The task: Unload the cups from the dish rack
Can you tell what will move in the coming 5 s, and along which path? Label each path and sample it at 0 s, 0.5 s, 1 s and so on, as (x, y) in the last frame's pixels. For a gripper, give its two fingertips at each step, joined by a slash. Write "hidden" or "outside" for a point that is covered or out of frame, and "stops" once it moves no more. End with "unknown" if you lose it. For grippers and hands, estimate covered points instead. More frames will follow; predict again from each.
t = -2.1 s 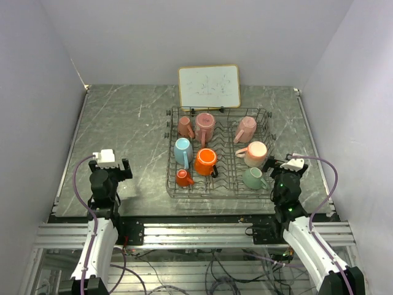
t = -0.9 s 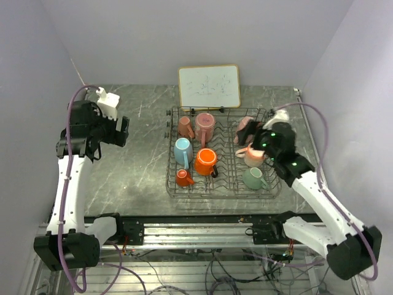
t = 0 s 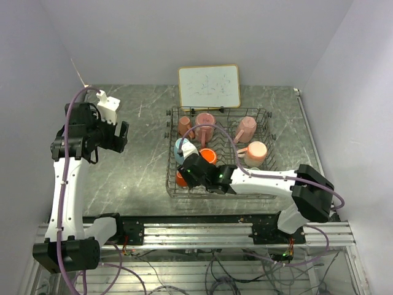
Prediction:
small red-orange cup: (184, 178) (184, 177) (181, 172) (172, 160) (159, 153) (152, 161) (145, 160) (140, 142) (140, 118) (152, 118) (154, 119)
robot's left gripper: (106, 133)/(127, 141) (106, 133)/(126, 141) (108, 134)/(128, 143) (123, 145)/(139, 161) (134, 149)/(145, 172) (136, 143)/(147, 165) (142, 150)/(144, 155) (130, 135)/(130, 135) (140, 112)/(140, 112) (149, 120)/(149, 120) (151, 119)/(151, 119)
robot's right gripper: (186, 177)/(196, 170) (185, 182)/(192, 177) (187, 181)/(188, 179) (175, 166)/(177, 165) (165, 163)/(166, 162) (160, 171)/(160, 170) (151, 173)/(150, 173) (163, 148)/(166, 153) (196, 136)/(212, 140) (208, 140)/(226, 143) (209, 146)/(227, 149)

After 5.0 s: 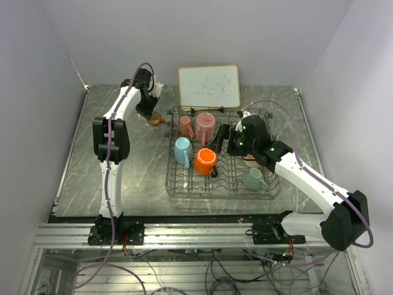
large orange mug with black handle: (206, 162) (206, 162) (206, 162) (206, 162) (206, 162) (207, 160) (197, 151) (175, 142) (165, 143) (158, 141) (146, 127)
robot's left gripper: (151, 119)/(152, 119) (152, 120)/(154, 121) (143, 110)/(158, 116) (131, 102)/(149, 113) (136, 132)/(151, 147) (140, 138)/(154, 153) (143, 146)/(152, 166) (145, 133)/(153, 156) (148, 127)/(157, 148) (155, 134)/(156, 136) (133, 121)/(135, 122)
robot's right gripper: (209, 146)/(227, 149) (210, 147)/(228, 149) (210, 152)/(230, 153) (203, 168)/(220, 163) (206, 176)/(215, 172) (210, 174)/(212, 173) (203, 165)/(205, 164) (177, 157)/(178, 157) (168, 158)/(168, 159) (161, 161)/(160, 163) (182, 137)/(188, 145)

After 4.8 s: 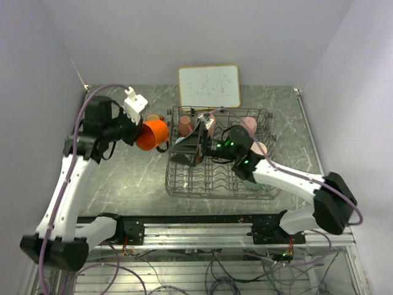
large orange mug with black handle: (153, 135) (133, 114) (130, 117) stops
green cup: (254, 179) (254, 179) (254, 179) (254, 179) (254, 179) (253, 179) (253, 178) (251, 179) (250, 178) (242, 171) (223, 152)
robot's left gripper: (143, 129)/(145, 130) (121, 111)/(123, 112) (122, 119)/(124, 119) (124, 120)/(125, 121) (121, 116)/(129, 118) (114, 104)/(132, 109) (111, 92)/(130, 98) (113, 100)/(132, 106) (113, 99)/(132, 105) (116, 106)/(134, 113) (125, 128)/(140, 139)
robot's right gripper: (170, 149)/(170, 158) (213, 141)/(231, 147) (243, 167)/(266, 172) (244, 172)/(266, 179) (246, 170)/(266, 180) (250, 169)/(269, 180) (245, 169)/(262, 179) (240, 176)/(256, 185) (243, 183)/(251, 185) (246, 181)/(247, 182) (233, 158)/(235, 159)

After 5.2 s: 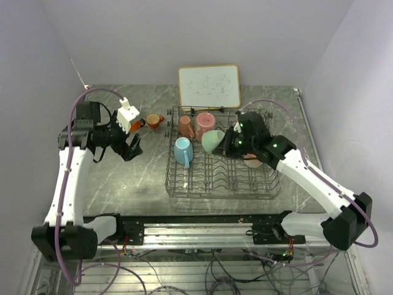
green cup: (213, 143) (187, 142) (162, 143) (150, 142) (147, 139) (147, 140) (151, 142) (151, 141) stops
robot's left gripper: (130, 135)/(142, 151) (136, 126)/(146, 146) (140, 117)/(149, 137) (145, 129)/(146, 133) (142, 136)/(142, 136) (138, 139)/(139, 139) (144, 143)/(145, 143) (142, 134)/(150, 139) (133, 114)/(149, 125) (113, 118)/(132, 128) (116, 124)/(135, 133)
robot's right gripper: (213, 152)/(215, 153) (178, 147)/(178, 148) (163, 155)/(162, 157) (151, 155)/(151, 156) (182, 128)/(189, 138) (197, 142)/(213, 148) (200, 145)/(217, 150) (200, 148)/(218, 152) (182, 157)/(201, 155) (178, 166)/(193, 161) (183, 164)/(190, 161)

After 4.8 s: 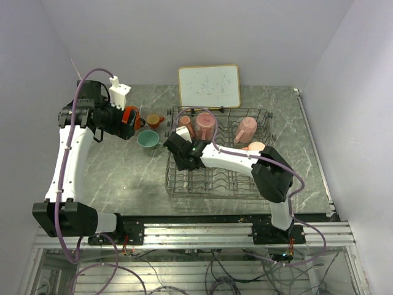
light blue mug: hidden hidden (182, 147) (182, 137) (175, 135) (171, 134) (156, 122) (139, 119) (135, 124) (133, 123) (118, 115)
robot's left gripper: (115, 124)/(134, 133) (117, 124)/(136, 133) (120, 127)/(137, 138) (126, 130)/(141, 148) (132, 121)/(147, 143) (137, 129)/(150, 151) (132, 126)/(148, 148) (115, 118)/(137, 135) (117, 119)/(130, 128) (121, 121)/(122, 122) (102, 103)/(103, 103)
robot's right gripper: (182, 165)/(191, 161) (185, 162)/(187, 161) (187, 155)/(190, 154) (188, 147)/(191, 147) (178, 142)/(179, 143) (171, 139)/(171, 140) (145, 119)/(145, 120) (131, 117)/(131, 119) (128, 118)/(128, 120) (130, 119)/(130, 127) (184, 116)/(191, 129)

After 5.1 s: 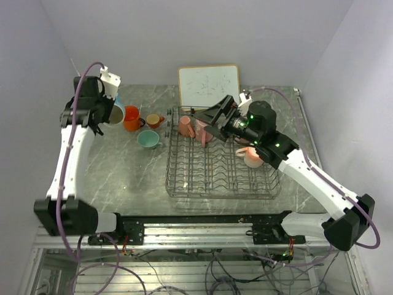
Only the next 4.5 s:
light blue mug: (114, 113) (106, 123) stops
robot's left gripper: (103, 112)/(103, 112) (98, 128)/(98, 128) (101, 127)/(102, 127) (96, 125)/(104, 125) (84, 113)/(105, 115) (87, 111)/(108, 114) (94, 119)/(114, 124) stops
robot's right gripper: (195, 115)/(204, 127) (210, 124)/(226, 133) (215, 129)/(233, 135) (213, 135)/(232, 139) (214, 137)/(234, 141) (229, 150)/(244, 159) (232, 146)/(243, 158) (236, 146)/(244, 157) (243, 152)/(250, 161) (246, 153)/(252, 162)

